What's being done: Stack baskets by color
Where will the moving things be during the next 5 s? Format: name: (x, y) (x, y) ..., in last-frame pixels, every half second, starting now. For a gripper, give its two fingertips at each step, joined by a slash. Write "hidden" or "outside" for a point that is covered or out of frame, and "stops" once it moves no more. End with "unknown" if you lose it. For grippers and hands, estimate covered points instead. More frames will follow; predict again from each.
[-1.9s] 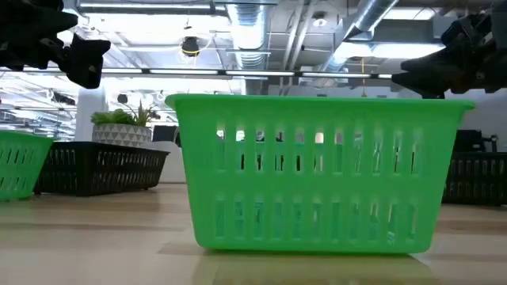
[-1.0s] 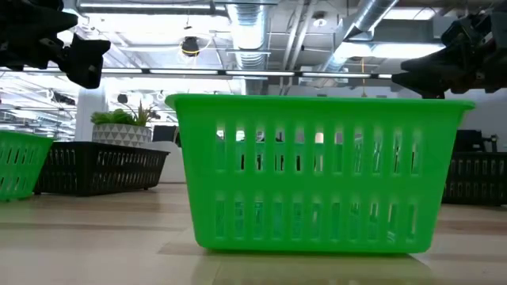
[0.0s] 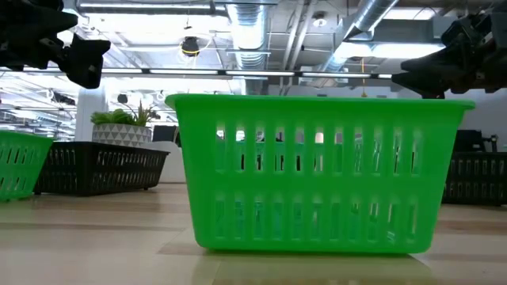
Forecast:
robot's left gripper: (106, 46)/(76, 24) (108, 45)/(78, 23) (112, 49)/(86, 26) (119, 47)/(99, 23) (119, 46)/(100, 20) (127, 59)/(116, 35) (126, 26)/outside (138, 35)/(138, 7) (145, 69)/(154, 49) (143, 62)/(151, 41) (139, 67)/(147, 47)
robot's right gripper: (400, 69)/(391, 82) (400, 69)/(391, 82) (400, 69)/(391, 82) (399, 61)/(390, 76) (398, 61)/(390, 76) (399, 37)/(390, 58) outside/(403, 6) (401, 40)/(405, 58) (457, 122)/(477, 125) (387, 127)/(398, 128) (392, 176)/(398, 171)

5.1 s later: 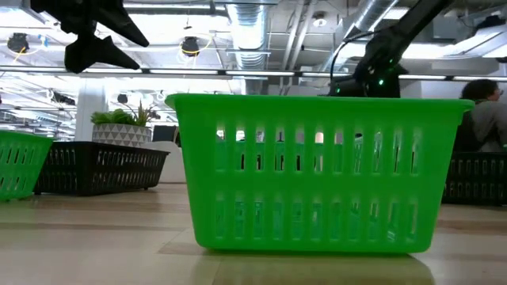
robot's left gripper: (139, 67)/(147, 47) (139, 67)/(147, 46) (136, 70)/(145, 51) (134, 73)/(142, 55) (134, 73)/(142, 54) (132, 75)/(140, 57) (132, 75)/(140, 57) (132, 75)/(139, 57) stops
robot's right gripper: (392, 180)/(398, 175) (396, 176)/(396, 176) (340, 111)/(340, 111) (290, 120)/(290, 120) (293, 148)/(293, 148) (296, 151)/(296, 151) (297, 151)/(297, 151) (297, 151)/(297, 150) (290, 132)/(290, 131) (228, 78)/(231, 78) (184, 107)/(191, 105)

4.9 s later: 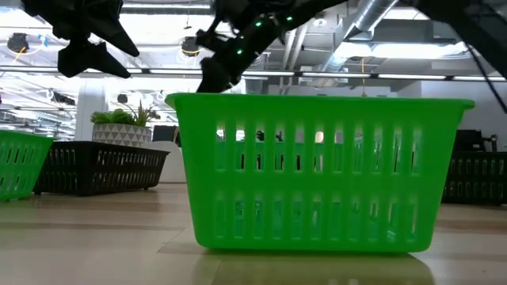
white plastic basket: (187, 162) (187, 162) (187, 162) (187, 162) (187, 162) (187, 162) (194, 143) (201, 124) (208, 105) (295, 50) (327, 72)
robot's right gripper: (191, 104)/(197, 102) (186, 157)/(191, 153) (189, 164)/(192, 159) (192, 160)/(194, 153) (193, 156)/(194, 149) (191, 161)/(193, 155) (194, 167)/(195, 162) (195, 161)/(195, 161) (197, 98)/(197, 98) (286, 31)/(286, 31) (317, 55)/(317, 55)

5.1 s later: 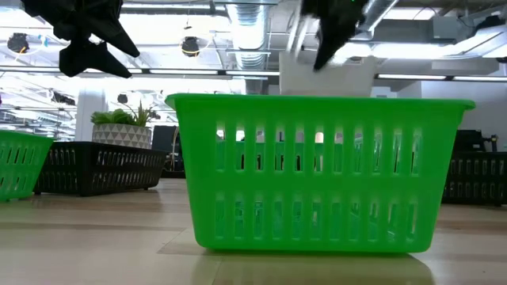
robot's right gripper: (312, 75)/(312, 75) (290, 119)/(290, 119) (285, 138)/(285, 138) (284, 137)/(284, 138) (296, 80)/(296, 86) (370, 1)/(371, 17) (454, 37)/(457, 49) (481, 124)/(498, 125) (476, 160)/(503, 163) (476, 165)/(487, 165) (421, 139)/(421, 139)

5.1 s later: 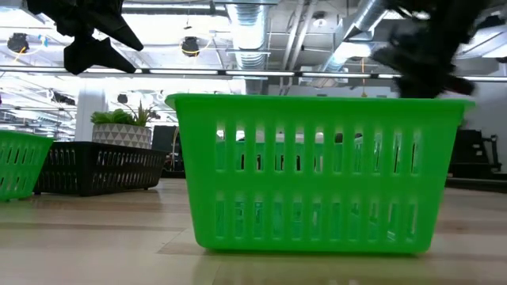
robot's right gripper: (393, 121)/(393, 121) (303, 66)/(303, 66) (287, 93)/(287, 93) (288, 115)/(290, 117) (284, 113)/(294, 123) (295, 110)/(309, 122) (291, 164)/(307, 174) (314, 153)/(325, 158) (309, 101)/(316, 108) (311, 105)/(318, 116) (329, 139)/(336, 149)

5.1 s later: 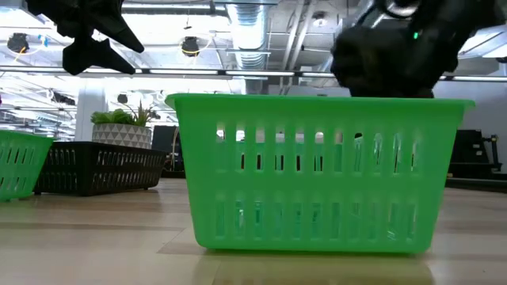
black slotted basket: (100, 169) (100, 169) (100, 169) (100, 169) (100, 169) (100, 169) (100, 169) (100, 169) (100, 169) (105, 169) (117, 169)
robot's left gripper: (135, 71)/(142, 52) (135, 71)/(142, 52) (134, 71)/(142, 52) (134, 72)/(142, 53) (133, 73)/(141, 54) (134, 73)/(142, 54) (134, 73)/(143, 54) (127, 80)/(135, 62) (85, 106)/(98, 92) (60, 136)/(76, 128) (101, 147)/(117, 133)
robot's right gripper: (340, 157)/(347, 164) (338, 175)/(345, 176) (353, 151)/(360, 151) (291, 74)/(298, 85) (252, 92)/(259, 103) (259, 105)/(266, 115) (311, 168)/(320, 170) (311, 145)/(320, 149) (272, 72)/(280, 82) (223, 88)/(232, 94) (233, 63)/(243, 71)

